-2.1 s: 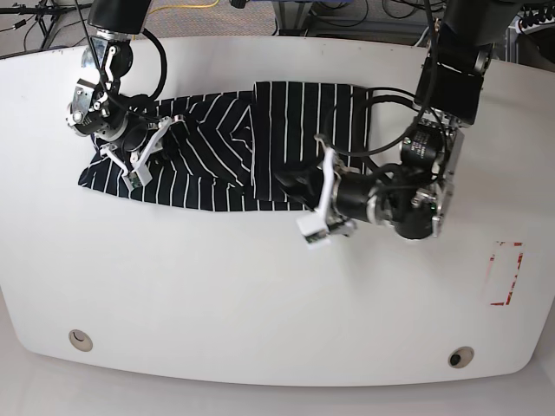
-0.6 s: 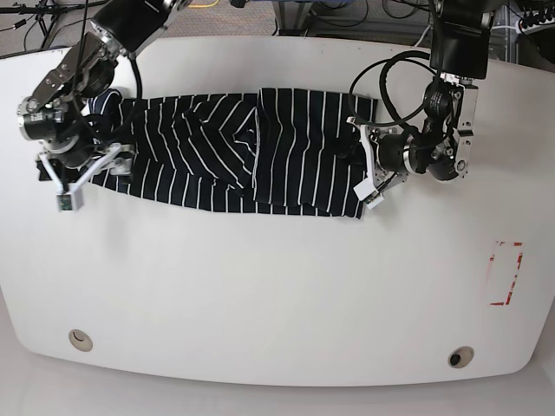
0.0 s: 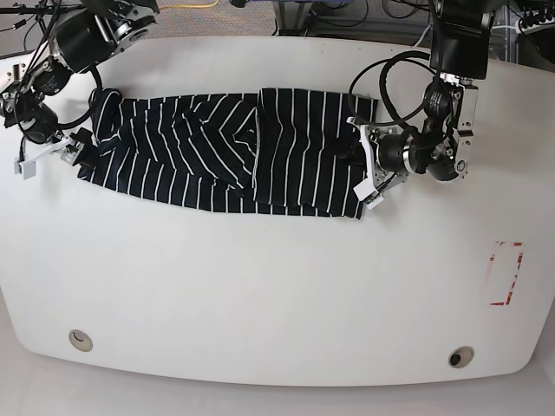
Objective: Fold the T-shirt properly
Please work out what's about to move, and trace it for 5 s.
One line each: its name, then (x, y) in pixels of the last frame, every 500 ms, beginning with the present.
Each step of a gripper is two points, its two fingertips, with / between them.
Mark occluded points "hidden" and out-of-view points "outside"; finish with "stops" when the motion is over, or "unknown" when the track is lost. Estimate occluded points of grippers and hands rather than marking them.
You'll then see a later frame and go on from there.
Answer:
navy white-striped T-shirt: (231, 152) (232, 152) (234, 151) (240, 155) (254, 164) (274, 168) (279, 168) (279, 167) (278, 167) (277, 166) (283, 168)
robot's left gripper: (341, 160)/(336, 156) (341, 160)/(336, 156) (341, 161)/(336, 156) (341, 168)/(335, 164) (332, 177)/(327, 174) (321, 174)/(315, 171) (319, 173)/(313, 170) (318, 173)/(312, 170) (318, 173)/(312, 170) (316, 173)/(310, 170) (348, 201)/(332, 194)
robot's right gripper: (90, 170)/(61, 152) (107, 169)/(83, 151) (138, 168)/(121, 159) (119, 171)/(115, 171) (168, 179)/(163, 182) (235, 193)/(230, 196) (258, 190)/(253, 193) (289, 183)/(277, 193) (309, 178)/(293, 191) (327, 195)/(288, 227) (279, 214)/(237, 246)

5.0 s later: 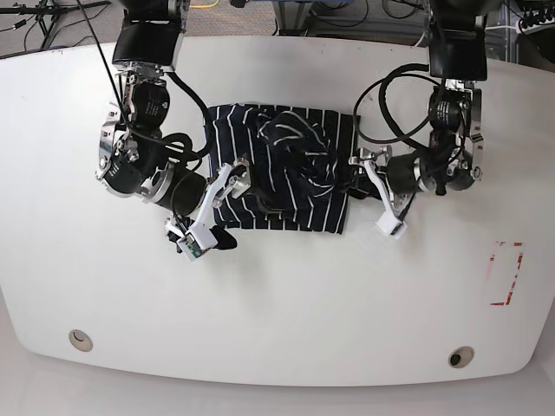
navy white-striped T-shirt: (283, 168) (283, 165) (283, 165) (283, 165) (283, 166) (285, 168) (286, 170) (288, 174) (290, 182) stops
robot's left gripper: (347, 199)/(332, 192) (436, 237)/(421, 232) (521, 224)/(508, 223) (520, 204)/(507, 204) (519, 202)/(506, 202) (519, 203)/(506, 203) (504, 198)/(491, 197) (492, 194)/(479, 192) (480, 185)/(467, 183) (433, 193)/(419, 187) (323, 176)/(310, 160)
robot's right gripper: (278, 215)/(236, 247) (291, 186)/(254, 220) (333, 164)/(304, 213) (357, 169)/(332, 217) (347, 190)/(345, 193) (339, 214)/(338, 217) (331, 238)/(330, 241) (339, 243)/(337, 245) (342, 256)/(331, 271) (351, 269)/(314, 313) (260, 240)/(251, 248)

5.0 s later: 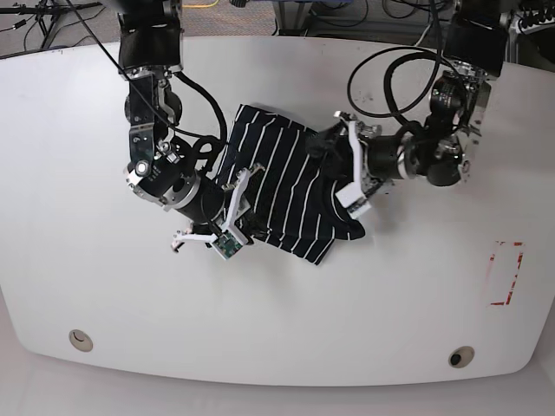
navy white-striped T-shirt: (290, 185) (290, 185) (279, 190) (279, 185) stops
robot's left gripper: (323, 176)/(310, 160) (300, 166)/(286, 147) (327, 182)/(313, 167) (337, 210)/(322, 195) (358, 253)/(342, 237) (447, 236)/(428, 226) (509, 197)/(491, 194) (510, 193)/(491, 191) (506, 191)/(487, 189) (488, 189)/(469, 185) (478, 187)/(459, 182)
robot's right gripper: (260, 240)/(251, 248) (258, 216)/(250, 221) (243, 207)/(236, 212) (251, 180)/(244, 185) (264, 172)/(256, 178) (271, 221)/(236, 250) (287, 255)/(256, 273) (291, 243)/(276, 250) (276, 257)/(275, 258) (228, 274)/(227, 274) (264, 261)/(228, 277)

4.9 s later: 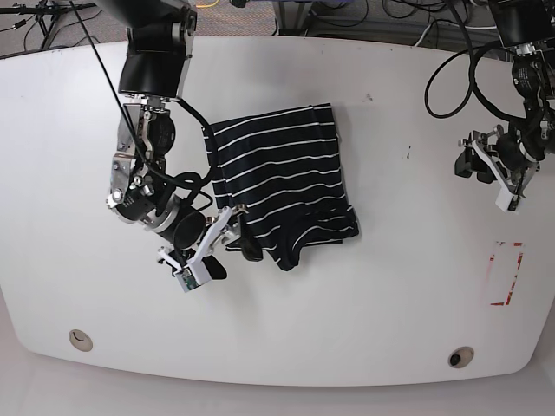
navy white-striped T-shirt: (281, 183) (281, 183) (281, 181) (282, 180) (277, 186) (272, 191) (267, 193) stops
robot's left gripper: (478, 187)/(459, 182) (477, 187)/(459, 182) (477, 186)/(459, 181) (477, 185)/(458, 180) (473, 179)/(454, 174) (472, 179)/(454, 174) (448, 171)/(429, 164) (403, 170)/(385, 159) (323, 199)/(304, 186) (317, 223)/(297, 216) (339, 267)/(319, 266)
robot's right gripper: (251, 265)/(224, 278) (268, 266)/(239, 273) (297, 245)/(271, 253) (299, 236)/(278, 243) (280, 250)/(279, 250) (266, 257)/(265, 258) (245, 255)/(233, 261) (248, 263)/(209, 279) (242, 228)/(209, 247) (238, 239)/(206, 253) (237, 253)/(207, 262)

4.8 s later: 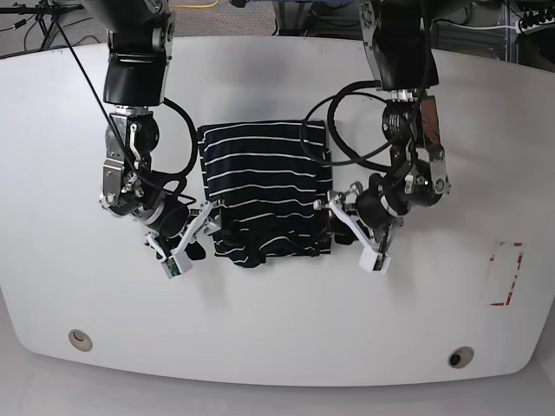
navy white-striped T-shirt: (267, 191) (267, 191) (267, 191) (267, 192) (268, 192) (271, 195) (280, 202) (297, 215) (313, 229) (315, 226) (316, 224)
robot's left gripper: (336, 248)/(316, 244) (331, 262)/(312, 263) (320, 257)/(312, 258) (316, 256)/(308, 257) (338, 256)/(334, 257) (352, 269)/(348, 269) (376, 270)/(372, 271) (389, 284)/(365, 289) (406, 322)/(379, 325) (396, 314)/(367, 313) (345, 298)/(316, 291)
robot's right gripper: (235, 248)/(204, 260) (243, 252)/(214, 260) (243, 253)/(218, 260) (234, 256)/(233, 257) (232, 256)/(231, 257) (233, 257)/(232, 257) (236, 258)/(231, 259) (250, 270)/(215, 280) (244, 293)/(205, 310) (237, 281)/(195, 304) (237, 259)/(195, 282)

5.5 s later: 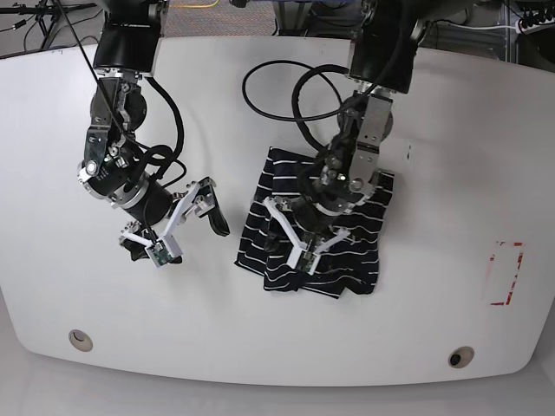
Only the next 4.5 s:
navy white-striped T-shirt: (316, 224) (319, 225) (366, 212) (441, 190) (513, 168) (528, 151) (536, 137) stops
robot's left gripper: (293, 266)/(275, 260) (299, 240)/(293, 239) (331, 230)/(326, 230) (439, 209)/(434, 209) (495, 175)/(491, 175) (519, 157)/(514, 156) (479, 205)/(475, 203) (412, 205)/(407, 204) (393, 92)/(388, 90) outside
robot's right gripper: (223, 239)/(182, 262) (200, 237)/(157, 255) (196, 232)/(153, 250) (198, 223)/(154, 242) (203, 215)/(159, 235) (206, 198)/(163, 218) (197, 198)/(153, 218) (171, 165)/(128, 178) (187, 72)/(144, 85) outside/(155, 6)

